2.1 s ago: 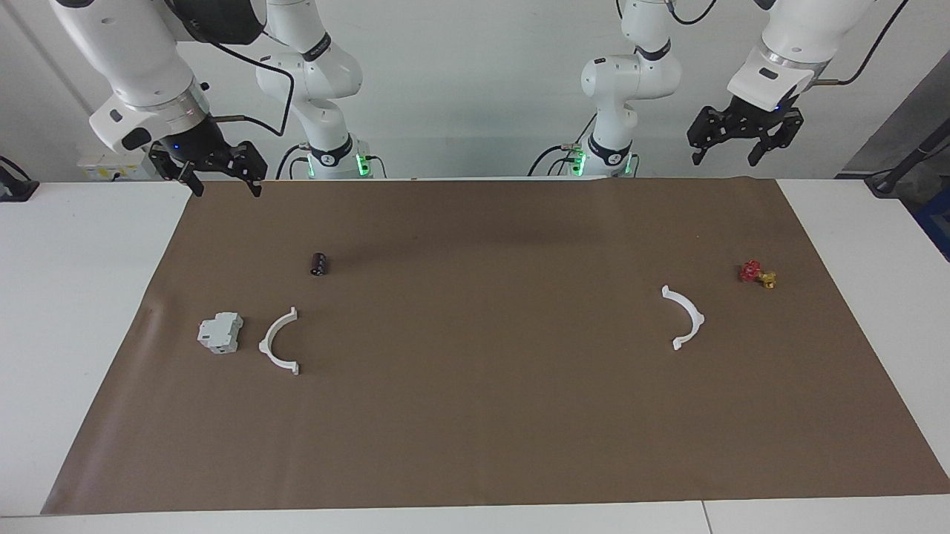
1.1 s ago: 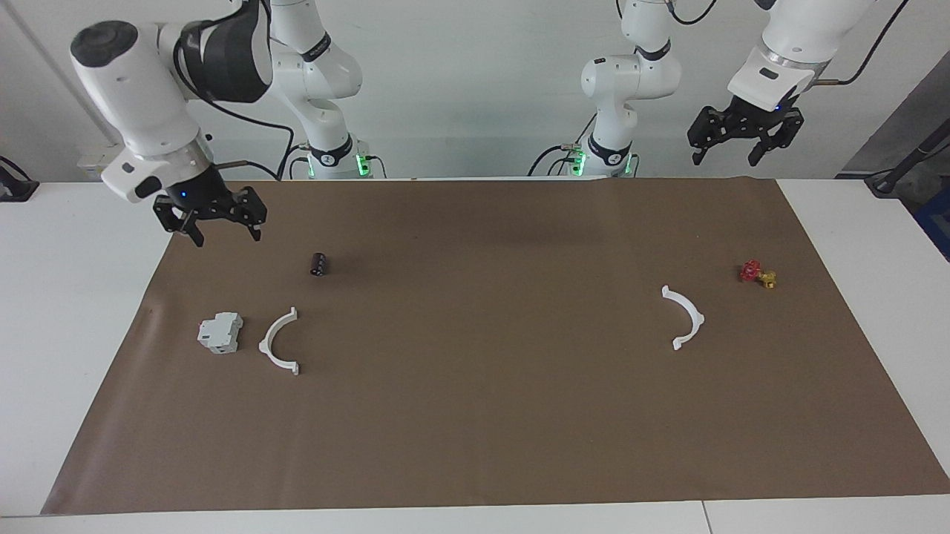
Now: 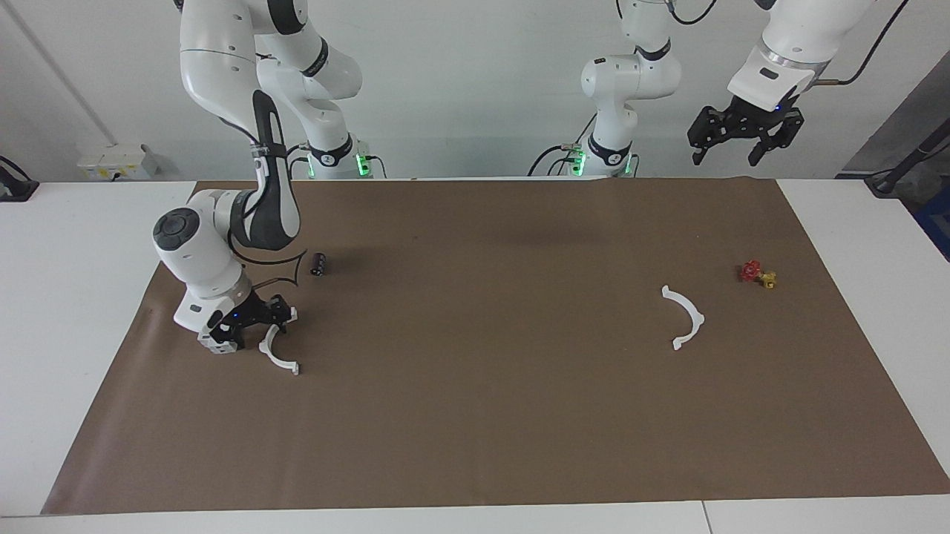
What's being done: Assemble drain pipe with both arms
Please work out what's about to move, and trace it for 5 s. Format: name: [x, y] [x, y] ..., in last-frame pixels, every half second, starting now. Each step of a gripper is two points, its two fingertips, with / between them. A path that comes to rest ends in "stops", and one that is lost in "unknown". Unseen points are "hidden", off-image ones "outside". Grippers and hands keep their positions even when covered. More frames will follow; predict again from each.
white half-ring pipe clamp: [278, 341] [280, 341] [317, 337] [354, 333] [417, 321] [458, 311] [468, 311] stops
robot's left gripper: [702, 159]/[755, 159] [702, 159]/[755, 159] [702, 159]/[755, 159] [702, 159]/[755, 159] [702, 159]/[755, 159] [702, 159]/[755, 159] [702, 159]/[755, 159] [704, 159]/[757, 159] [704, 159]/[757, 158] [705, 180]/[756, 178] [691, 235]/[738, 231]
robot's right gripper: [244, 344]/[282, 331] [251, 347]/[284, 337] [263, 346]/[272, 343] [299, 345]/[309, 343] [402, 322]/[412, 322] [454, 307]/[462, 308] [451, 312]/[459, 313] [457, 310]/[466, 310] [458, 309]/[467, 310] [450, 307]/[478, 308] [421, 296]/[463, 299]

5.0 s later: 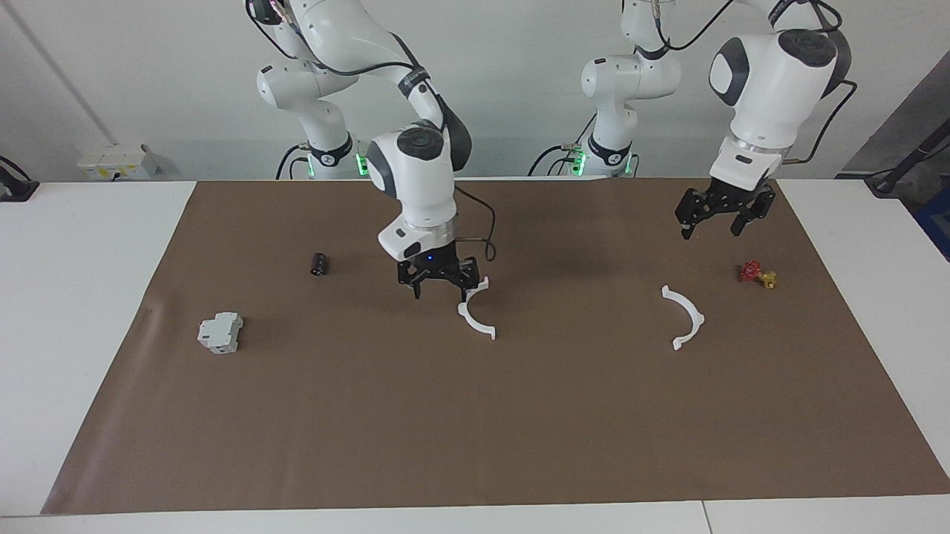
white half-ring pipe clamp: [686, 316] [686, 316] [686, 316] [686, 316] [685, 315] [673, 314] [619, 313] [551, 310] [534, 315] [527, 314] [515, 307]
robot's left gripper: [691, 235]/[737, 231] [693, 292]/[733, 285] [694, 302]/[725, 289] [676, 309]/[705, 296] [678, 310]/[701, 299] [683, 308]/[685, 307] [630, 309]/[632, 308] [554, 301]/[557, 300] [540, 311]/[542, 310] [531, 307]/[533, 305] [516, 298]/[518, 296]
robot's right gripper: [420, 296]/[462, 299] [288, 279]/[335, 285] [230, 230]/[278, 237] [175, 211]/[225, 215] [162, 172]/[217, 176] [187, 172]/[243, 173] stops

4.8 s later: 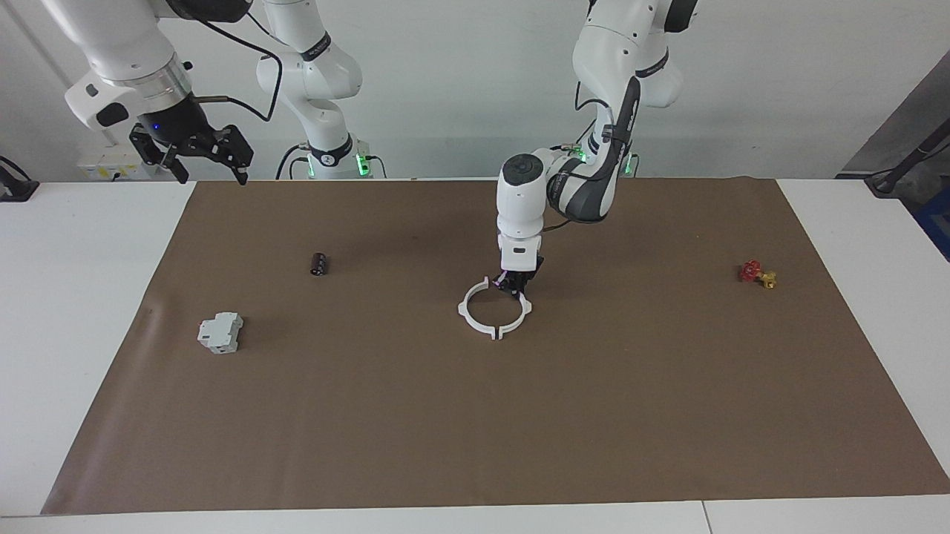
robot's left gripper: [517, 298]/[519, 297] [516, 298]/[518, 296] [516, 299]/[518, 297] [511, 297]/[513, 296] [510, 298]/[512, 296] [510, 298]/[512, 297] [504, 304]/[519, 291] [498, 306]/[524, 284] [524, 284]/[552, 260] [618, 241]/[659, 222] [724, 204]/[774, 195]

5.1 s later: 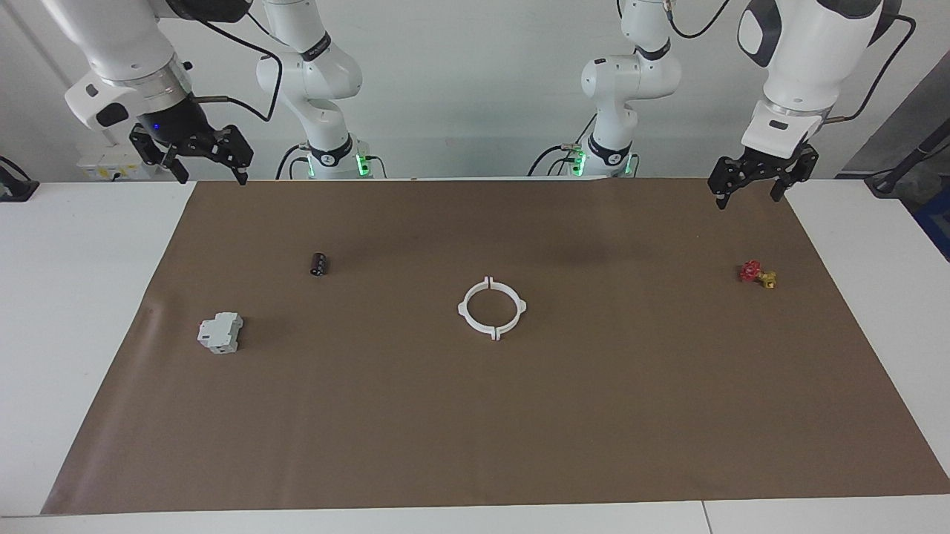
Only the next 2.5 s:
robot's left gripper: [727, 203]/[778, 195] [724, 199]/[775, 193] [715, 191]/[767, 189] [712, 185]/[764, 185] stops

